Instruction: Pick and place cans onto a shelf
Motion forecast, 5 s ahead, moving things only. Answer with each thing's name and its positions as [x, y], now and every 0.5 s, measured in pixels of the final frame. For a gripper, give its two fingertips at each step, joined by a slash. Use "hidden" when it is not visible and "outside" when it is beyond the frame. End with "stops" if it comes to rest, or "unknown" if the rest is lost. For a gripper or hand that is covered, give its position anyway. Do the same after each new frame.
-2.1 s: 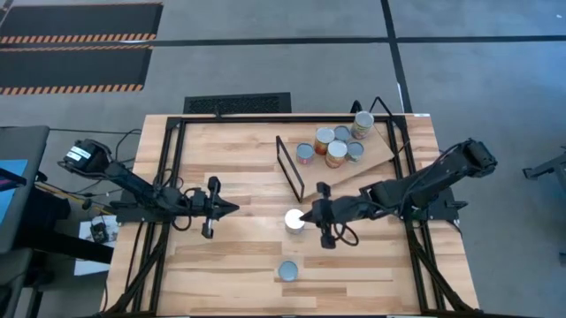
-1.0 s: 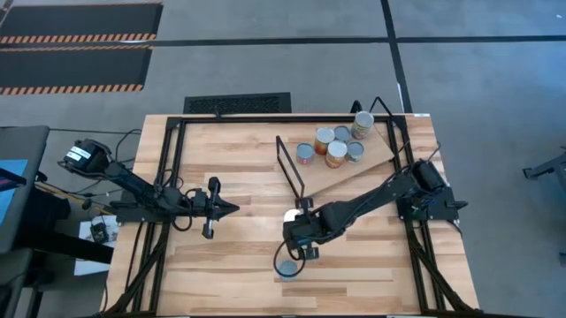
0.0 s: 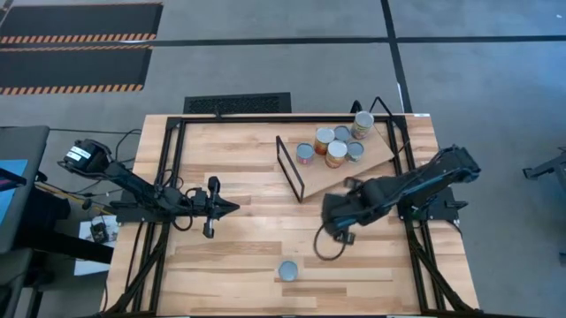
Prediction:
robot's right gripper: [338, 211]/[338, 211] [371, 169]/[371, 169] [374, 139]/[374, 139] [369, 139]/[370, 139] [370, 138]/[371, 138] [366, 139]/[367, 139] [365, 134]/[370, 132] [342, 156]/[342, 155] [309, 219]/[309, 218] [286, 252]/[286, 252] [276, 271]/[276, 271]

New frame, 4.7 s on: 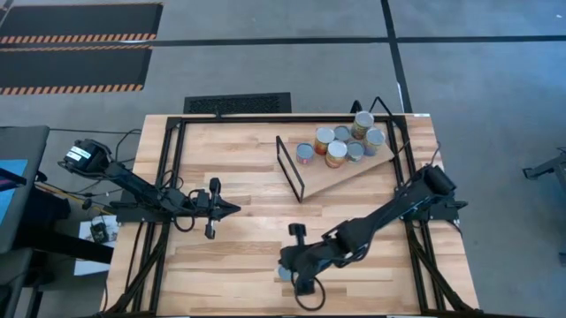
short can with orange label: [288, 271] hidden [288, 271] [295, 263] [302, 255] hidden hidden hidden hidden hidden hidden
robot's right gripper: [279, 261]/[279, 261] [278, 279]/[278, 277] [291, 282]/[288, 272] [293, 282]/[291, 275] [296, 274]/[296, 273] [317, 229]/[317, 229] [322, 202]/[322, 202] [313, 178]/[313, 177] [310, 175]/[310, 175] [309, 173]/[310, 170] [311, 170]/[312, 168]

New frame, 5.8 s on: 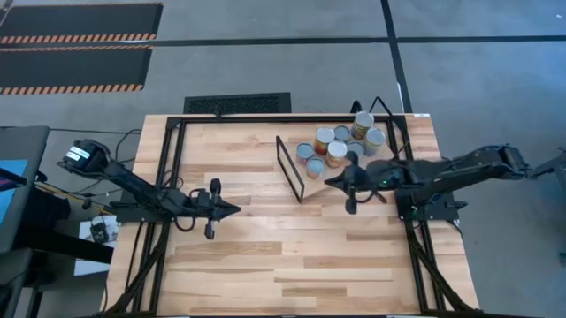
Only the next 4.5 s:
robot's left gripper: [241, 210]/[241, 210] [239, 198]/[239, 198] [229, 190]/[229, 190] [221, 189]/[221, 189] [221, 190]/[221, 190] [221, 186]/[221, 186] stops
robot's right gripper: [324, 182]/[324, 182] [333, 184]/[333, 183] [344, 181]/[344, 181] [352, 181]/[352, 180] [355, 177]/[355, 177] [355, 169]/[355, 169] [358, 157]/[359, 155] stops

